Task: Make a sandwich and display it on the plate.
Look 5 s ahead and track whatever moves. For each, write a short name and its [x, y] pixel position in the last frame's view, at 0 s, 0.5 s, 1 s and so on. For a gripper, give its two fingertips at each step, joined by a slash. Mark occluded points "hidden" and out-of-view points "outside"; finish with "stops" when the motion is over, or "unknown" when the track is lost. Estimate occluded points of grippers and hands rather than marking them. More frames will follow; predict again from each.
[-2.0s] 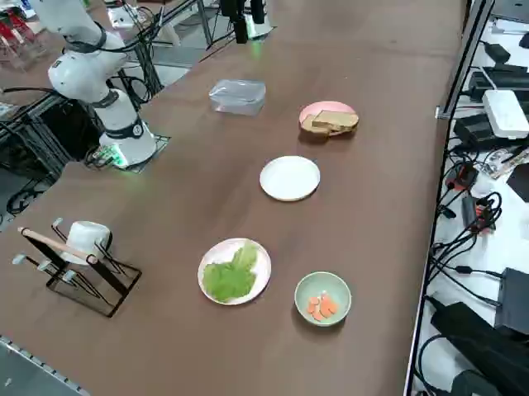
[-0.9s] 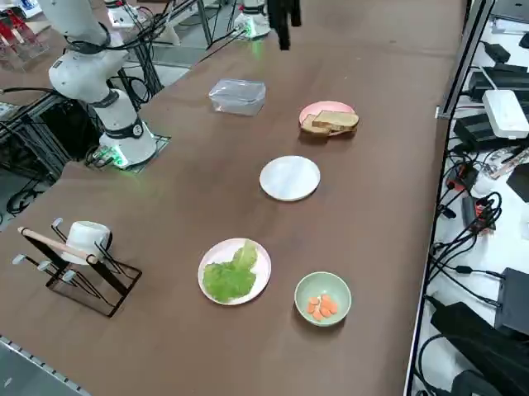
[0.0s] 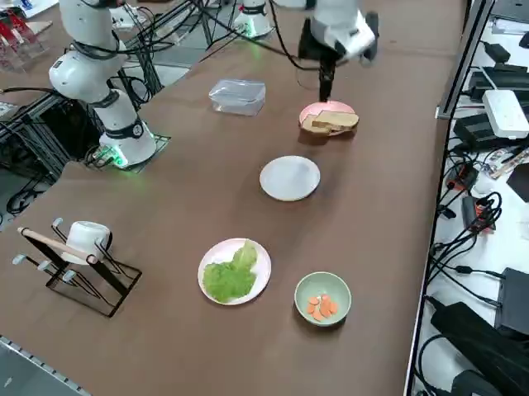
slice of bread: [336, 120] [336, 120] [336, 120] [336, 120] [336, 120] [336, 120] [336, 120] [336, 120] [336, 120] [337, 108] [339, 90]
gripper: [324, 102]/[327, 74] [338, 124]/[336, 96] [348, 135]/[343, 109] [351, 133]/[346, 108] [352, 137]/[348, 112] [353, 141]/[349, 116] [353, 138]/[349, 114] [353, 137]/[349, 116] [351, 128]/[350, 123] [355, 122]/[355, 119] [365, 97]/[363, 94]

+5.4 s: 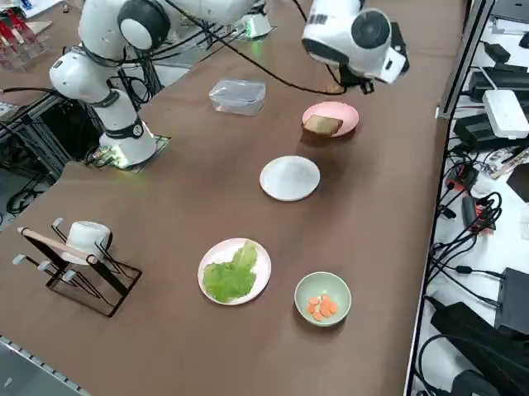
slice of bread: [341, 78] hidden hidden [326, 123] hidden hidden hidden hidden hidden hidden hidden
gripper: [362, 80]/[361, 78] [353, 85]/[353, 82] [336, 104]/[336, 101] [334, 114]/[335, 111] [320, 147]/[322, 144] [306, 163]/[307, 161] [301, 166]/[303, 164] [299, 171]/[301, 168] stops

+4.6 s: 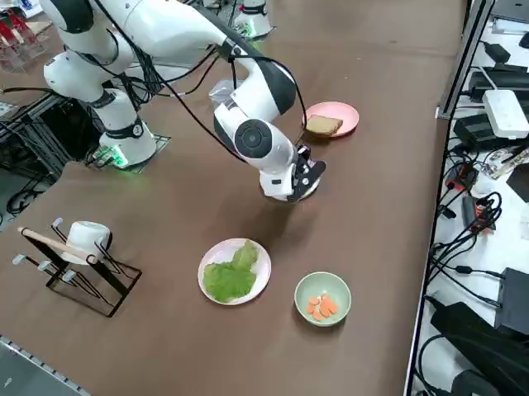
gripper: [298, 174]/[300, 172] [298, 174]/[300, 172] [297, 177]/[301, 171] [291, 185]/[309, 163] [294, 186]/[313, 160] [298, 190]/[316, 162] [307, 180]/[322, 151] [290, 209]/[300, 180] [305, 254]/[303, 224] [310, 299]/[303, 270] [310, 302]/[305, 282]

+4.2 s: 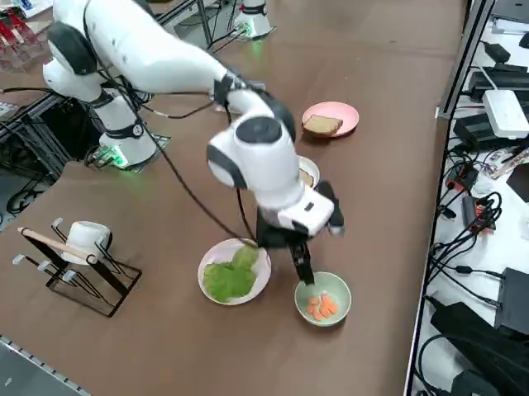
green bowl: [322, 299] [322, 298] [321, 297] [321, 296] [323, 215] [324, 175] hidden hidden hidden [291, 148] [290, 146]
orange carrot slices: [322, 307] [321, 306] [320, 305] [319, 304] [320, 227] [321, 188] hidden hidden hidden [293, 160] [295, 172]
gripper: [310, 282]/[303, 253] [311, 302]/[304, 277] [309, 296]/[307, 289] [316, 281]/[315, 280] [320, 204]/[320, 203] [323, 143]/[324, 141] [316, 130]/[316, 129] [306, 123]/[306, 122] [298, 126]/[299, 125] [295, 130]/[295, 128] [291, 130]/[291, 129]

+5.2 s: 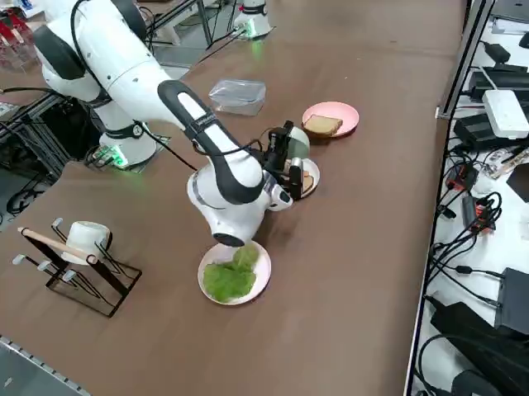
green bowl: [289, 145] [292, 153] [294, 160] [305, 217] [317, 274] [318, 282] [319, 289] stops
gripper: [291, 127]/[291, 126] [290, 127]/[290, 126] [296, 146]/[296, 144] [300, 196]/[300, 194] [312, 254]/[312, 252] [315, 279]/[314, 277] [321, 280]/[317, 268] [326, 278]/[320, 258] [321, 254]/[311, 224] [274, 243]/[268, 213] [228, 266]/[230, 236]

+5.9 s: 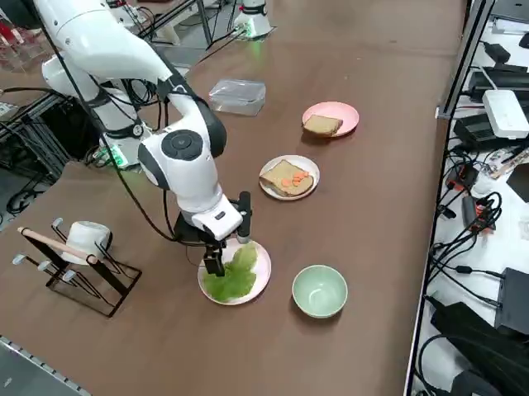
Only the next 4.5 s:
green lettuce leaf: [231, 275] [231, 276] [232, 277] [238, 269] [260, 234] [281, 205] [300, 191] [318, 177] [319, 173] [309, 172]
gripper: [220, 275]/[223, 247] [221, 281]/[222, 254] [220, 281]/[221, 267] [218, 278]/[218, 276] [227, 247]/[227, 246] [273, 208]/[272, 206] [302, 193]/[300, 192] [317, 172]/[316, 171] [313, 172]/[312, 172] [303, 174]/[301, 173]

